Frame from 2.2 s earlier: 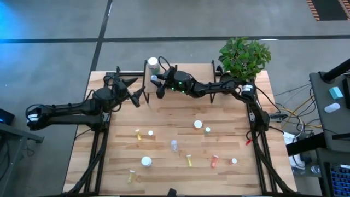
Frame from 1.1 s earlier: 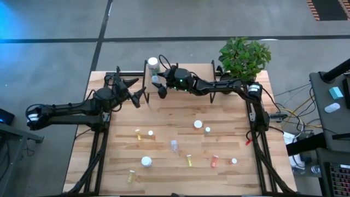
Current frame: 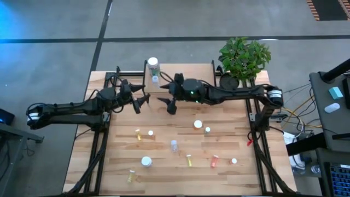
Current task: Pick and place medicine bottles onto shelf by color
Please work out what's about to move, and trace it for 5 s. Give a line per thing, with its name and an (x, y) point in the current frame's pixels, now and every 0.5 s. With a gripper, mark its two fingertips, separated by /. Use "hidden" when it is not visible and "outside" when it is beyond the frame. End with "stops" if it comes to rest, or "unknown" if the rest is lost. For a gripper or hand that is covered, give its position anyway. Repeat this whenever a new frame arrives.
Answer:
white medicine bottle: (147, 162) (147, 162) (147, 162) (147, 162) hidden hidden hidden hidden hidden (147, 135) (153, 115)
robot's left gripper: (146, 86)/(150, 95) (150, 91)/(154, 99) (151, 99)/(153, 108) (152, 118)/(153, 129) (151, 130)/(150, 142) (146, 148)/(144, 160) (147, 155)/(145, 167) (146, 154)/(145, 166) (147, 157)/(146, 164) (145, 138)/(144, 145) (152, 92)/(152, 100)
robot's right gripper: (159, 96)/(161, 87) (173, 103)/(176, 93) (177, 119)/(179, 109) (186, 128)/(188, 118) (189, 131)/(191, 121) stops

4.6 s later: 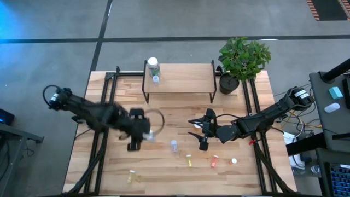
white medicine bottle: (147, 135) (155, 110) (163, 85) (168, 71) (167, 73) stops
robot's left gripper: (147, 130)/(146, 138) (154, 83)/(154, 91) (165, 66)/(165, 73) (167, 67)/(167, 74) (166, 70)/(166, 76) (166, 67)/(166, 75) (166, 65)/(167, 73) (167, 58)/(169, 67) (157, 62)/(160, 72) (149, 77)/(152, 87) (150, 84)/(153, 93)
robot's right gripper: (188, 132)/(191, 121) (188, 129)/(191, 119) (187, 126)/(190, 116) (187, 125)/(189, 115) (187, 126)/(189, 115) (187, 125)/(189, 115) (187, 125)/(189, 115) (187, 125)/(189, 115) (189, 121)/(193, 112) (193, 128)/(195, 118) (194, 130)/(197, 121)

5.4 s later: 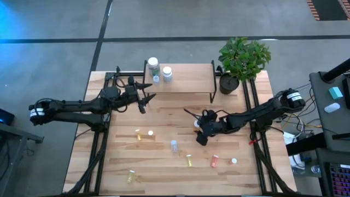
robot's right gripper: (194, 131)/(198, 123) (195, 125)/(199, 117) (195, 125)/(200, 118) (194, 124)/(199, 116) (195, 123)/(200, 116) (196, 123)/(200, 117) (196, 121)/(199, 115) (197, 121)/(198, 114) (200, 124)/(199, 117) (205, 126)/(201, 121) (200, 127)/(198, 122)

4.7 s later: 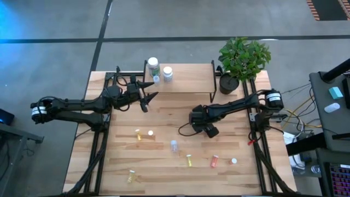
large orange pill bottle: hidden hidden (191, 113) (196, 95) (198, 83) (203, 74) (204, 69) stops
robot's right gripper: (203, 126)/(200, 121) (198, 126)/(196, 121) (188, 115)/(188, 110) (192, 93)/(196, 88) (195, 83)/(199, 80) (199, 73)/(204, 71) (199, 70)/(205, 68) stops

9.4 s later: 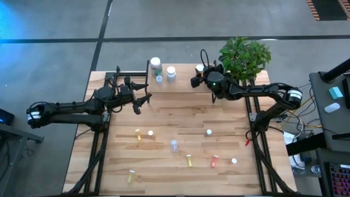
robot's left gripper: (149, 85)/(152, 94) (149, 85)/(152, 94) (149, 85)/(152, 94) (149, 85)/(152, 94) (149, 85)/(152, 93) (148, 84)/(151, 92) (145, 86)/(148, 94) (147, 92)/(149, 101) (147, 92)/(149, 101) (147, 94)/(149, 102) (141, 92)/(144, 102)
robot's right gripper: (196, 68)/(203, 65) (200, 66)/(206, 64) (202, 64)/(208, 62) (200, 66)/(209, 62) (199, 65)/(211, 61) (192, 71)/(203, 64) (181, 89)/(187, 78) (177, 102)/(182, 89) (177, 104)/(180, 91) (176, 104)/(180, 91) (179, 110)/(183, 97)

